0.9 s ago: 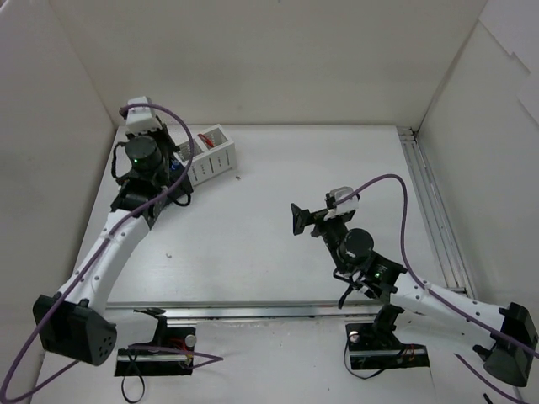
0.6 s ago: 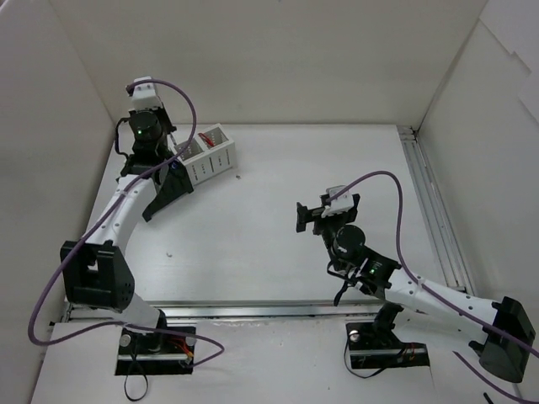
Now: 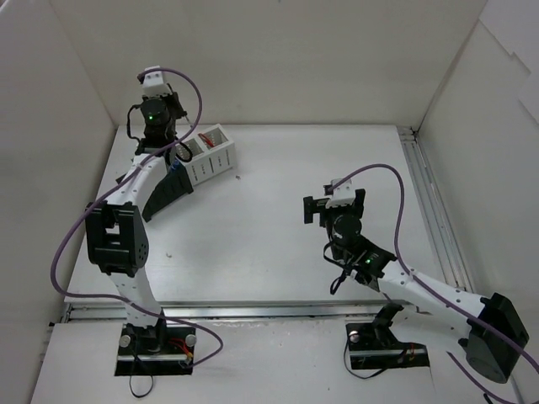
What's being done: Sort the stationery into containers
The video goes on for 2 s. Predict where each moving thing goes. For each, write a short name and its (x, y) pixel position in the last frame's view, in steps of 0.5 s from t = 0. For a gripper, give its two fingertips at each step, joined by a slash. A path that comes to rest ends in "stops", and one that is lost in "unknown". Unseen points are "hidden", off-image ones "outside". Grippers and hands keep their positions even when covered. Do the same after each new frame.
pen with dark blue cap: (187, 119) (198, 129) (205, 137) stops
robot's left gripper: (175, 93)/(175, 93) (196, 108)/(196, 108) (187, 117)/(211, 113) (150, 136)/(180, 126) (134, 241)/(159, 222)
robot's right gripper: (310, 197)/(342, 193) (314, 195)/(345, 192) (315, 194)/(346, 192) (329, 198)/(361, 199) (348, 207)/(380, 215)

